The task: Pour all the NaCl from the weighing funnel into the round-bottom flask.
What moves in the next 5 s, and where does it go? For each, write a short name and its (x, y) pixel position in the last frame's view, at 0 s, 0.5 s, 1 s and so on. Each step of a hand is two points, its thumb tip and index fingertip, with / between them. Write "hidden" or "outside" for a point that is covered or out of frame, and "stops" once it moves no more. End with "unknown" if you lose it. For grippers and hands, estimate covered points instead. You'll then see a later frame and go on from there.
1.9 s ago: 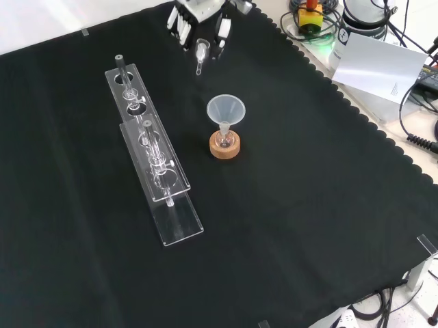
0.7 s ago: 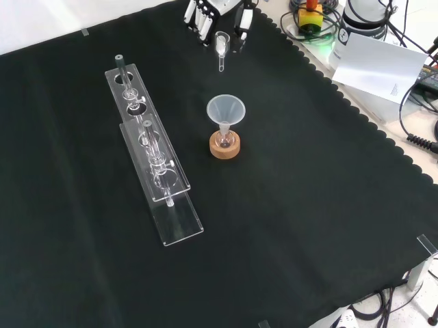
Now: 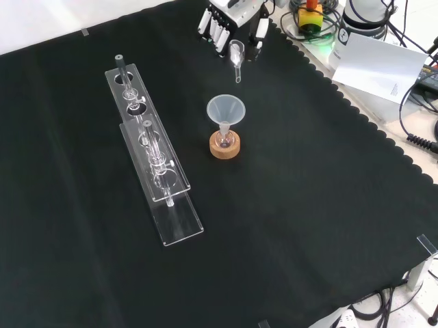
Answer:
glass weighing funnel: (237, 57) (241, 63) (239, 68) (237, 70) (234, 72) (231, 73) (229, 73) stops
white five-fingered robot hand: (251, 57)/(224, 56) (255, 62)/(227, 62) (252, 67)/(224, 68) (250, 68)/(222, 70) (247, 70)/(220, 73) (244, 71)/(216, 74) (242, 71)/(214, 75) (241, 71)/(214, 76) (239, 73)/(211, 77) (239, 72)/(213, 79) (239, 71)/(214, 80)

